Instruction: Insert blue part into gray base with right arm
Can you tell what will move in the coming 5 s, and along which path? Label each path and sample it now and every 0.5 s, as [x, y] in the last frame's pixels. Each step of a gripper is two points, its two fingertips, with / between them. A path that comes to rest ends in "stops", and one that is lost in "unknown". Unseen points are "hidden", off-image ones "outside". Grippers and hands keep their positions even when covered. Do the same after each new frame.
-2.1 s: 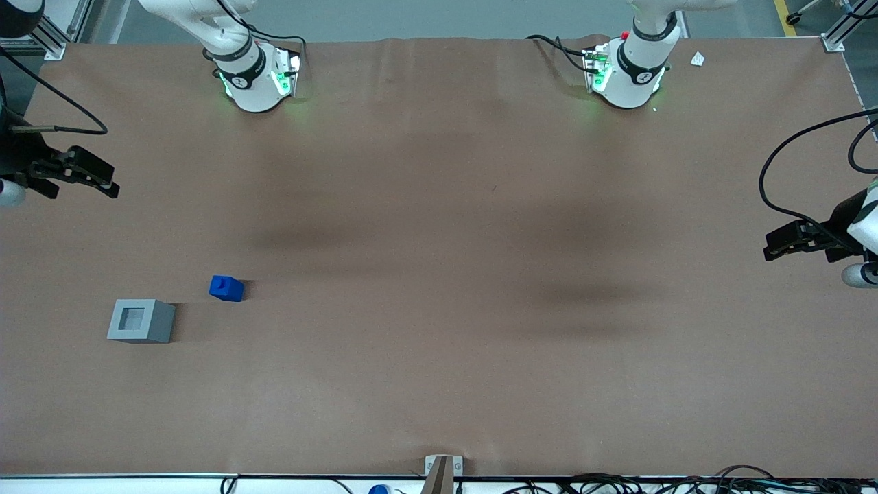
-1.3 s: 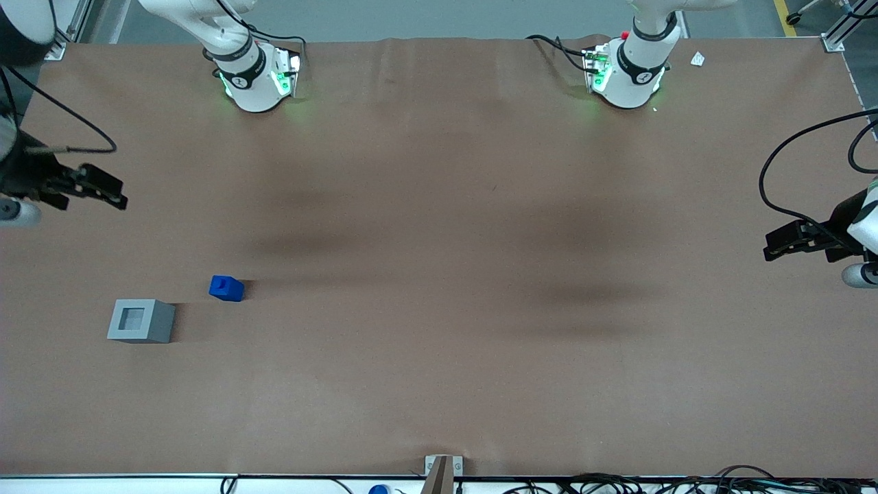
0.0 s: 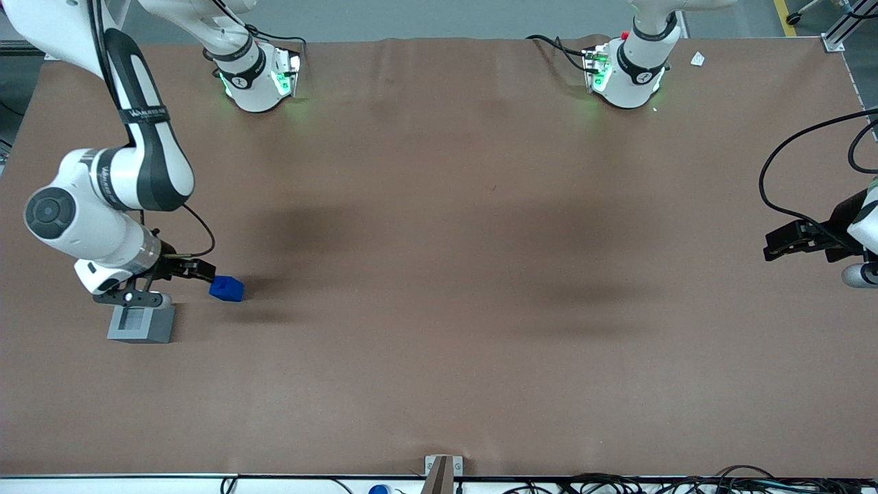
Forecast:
blue block part: [226, 288] [226, 288] [226, 288] [226, 288] [226, 288] [208, 291] [189, 294] [168, 296] [125, 299] [119, 308] [116, 317]
left gripper: [214, 281]/[215, 274] [227, 286]/[230, 278] [233, 290]/[236, 281] [236, 291]/[239, 283] [237, 291]/[241, 283] [218, 294]/[222, 285] [198, 297]/[202, 288] [177, 299]/[181, 291] [134, 300]/[136, 292] [128, 308]/[131, 300] [124, 317]/[127, 309]

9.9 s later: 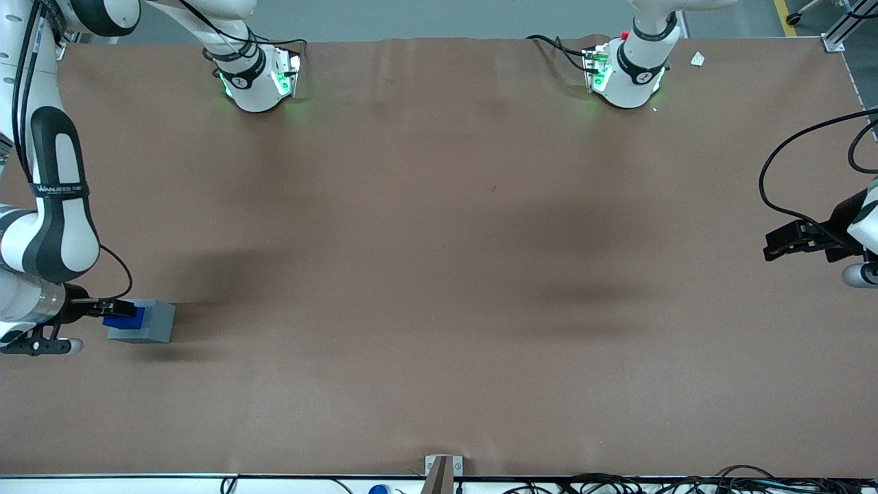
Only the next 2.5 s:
left gripper: [133, 317]/[136, 307] [128, 310]/[131, 301] [111, 281]/[112, 273] [109, 244]/[110, 234] [114, 202]/[116, 192] [121, 160]/[125, 149]

